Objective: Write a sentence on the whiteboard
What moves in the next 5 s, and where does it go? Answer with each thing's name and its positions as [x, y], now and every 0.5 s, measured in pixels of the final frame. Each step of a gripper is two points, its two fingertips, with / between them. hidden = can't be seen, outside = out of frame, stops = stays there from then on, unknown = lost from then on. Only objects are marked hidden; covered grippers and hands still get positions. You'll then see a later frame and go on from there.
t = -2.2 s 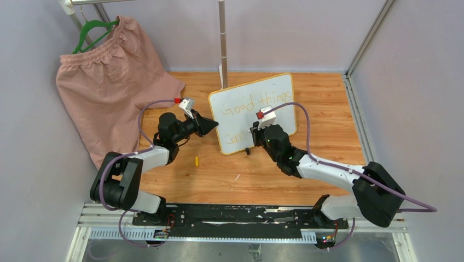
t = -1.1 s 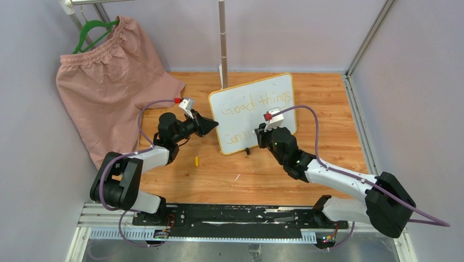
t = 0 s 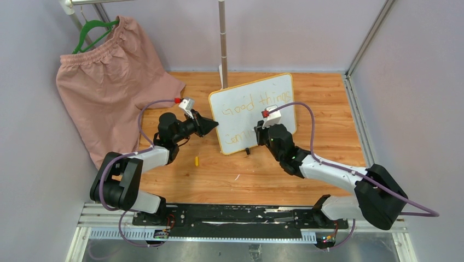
white marker pen: [259, 131] [259, 133] [258, 133] [259, 131] [261, 130] [262, 128] [264, 130] [266, 131] [271, 133] [272, 129] [277, 134]
robot's left gripper: [217, 122]/[218, 123] [217, 122]/[218, 122] [217, 122]/[218, 122] [217, 122]/[218, 122] [217, 122]/[218, 122] [217, 122]/[218, 123] [217, 122]/[218, 123] [217, 122]/[218, 122] [217, 122]/[218, 122] [214, 121]/[221, 125] [197, 121]/[213, 126]
robot's right gripper: [256, 127]/[257, 126] [256, 129]/[258, 129] [256, 129]/[258, 129] [256, 126]/[258, 126] [259, 125]/[260, 124] [259, 123]/[261, 123] [260, 127]/[262, 127] [264, 126]/[265, 126] [268, 128]/[270, 128] [270, 125]/[272, 125] [275, 130]/[276, 129]

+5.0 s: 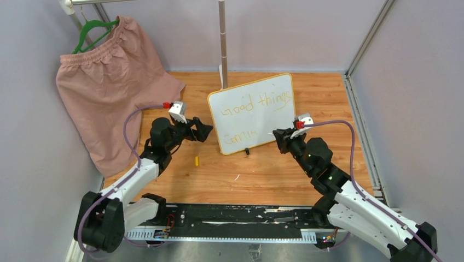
white marker pen: [278, 135] [277, 121] [255, 127] [249, 128] stops
robot's left gripper: [196, 121]/[212, 126] [164, 113]/[185, 110] [211, 107]/[222, 121] [231, 119]/[236, 138] [236, 126]/[238, 142] [238, 130]/[239, 138] [238, 134]/[238, 136] stops
robot's right gripper: [275, 130]/[277, 129] [274, 116]/[275, 115] [252, 123]/[253, 122] [244, 125]/[245, 124] [241, 125]/[242, 123] [240, 125]/[241, 123] [240, 126]/[241, 124] [240, 132]/[243, 126] stops

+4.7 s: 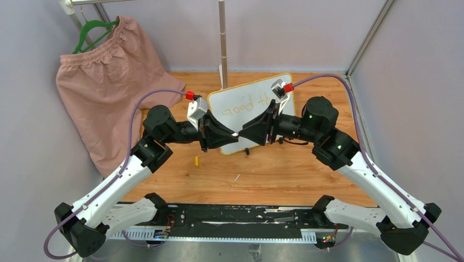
white marker pen: [247, 130] [247, 130] [247, 133] [246, 135] [250, 134] [262, 130] [273, 130] [269, 134] stops
robot's left gripper: [238, 137]/[238, 139] [238, 137]/[238, 139] [238, 139]/[238, 141] [237, 141]/[237, 143] [236, 135]/[237, 146] [208, 113]/[224, 130] [201, 118]/[216, 121] [206, 114]/[219, 115] [211, 116]/[218, 117] stops
robot's right gripper: [239, 133]/[242, 127] [239, 132]/[240, 130] [238, 133]/[239, 131] [238, 137]/[240, 134] [240, 136]/[241, 135] [264, 127]/[266, 126] [270, 129]/[272, 128] [266, 131]/[267, 130] stops

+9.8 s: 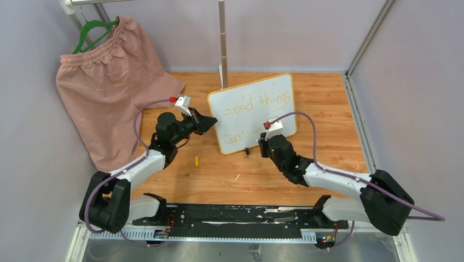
white marker pen: [263, 142] [258, 134] [252, 129] [252, 130] [252, 131] [252, 131] [256, 129] [271, 130] [278, 139] [276, 138] [274, 138]
robot's right gripper: [260, 140]/[261, 140] [261, 131]/[262, 131] [249, 126]/[251, 125] [250, 126]/[251, 126] [250, 127]/[251, 126] [250, 127]/[251, 127] [253, 125]/[254, 124] [270, 128]/[272, 128] [277, 136]/[279, 135] [275, 135]/[276, 135] [272, 136]/[273, 135]

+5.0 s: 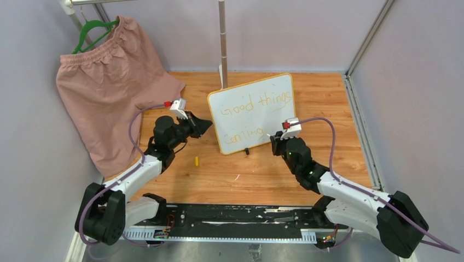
robot's left gripper: [211, 122]/[211, 122] [211, 122]/[211, 122] [211, 122]/[212, 122] [212, 122]/[212, 122] [212, 122]/[212, 122] [212, 122]/[212, 122] [212, 123]/[212, 123] [210, 122]/[211, 122] [189, 126]/[196, 125] [173, 153]/[190, 144] [172, 159]/[190, 151]
robot's right gripper: [272, 136]/[274, 135] [272, 134]/[274, 134] [273, 134]/[275, 133] [273, 133]/[274, 133] [272, 133]/[274, 133] [273, 134]/[275, 134] [274, 133]/[276, 133] [275, 131]/[277, 131] [276, 137]/[277, 136] [277, 143]/[279, 142] [278, 145]/[279, 144]

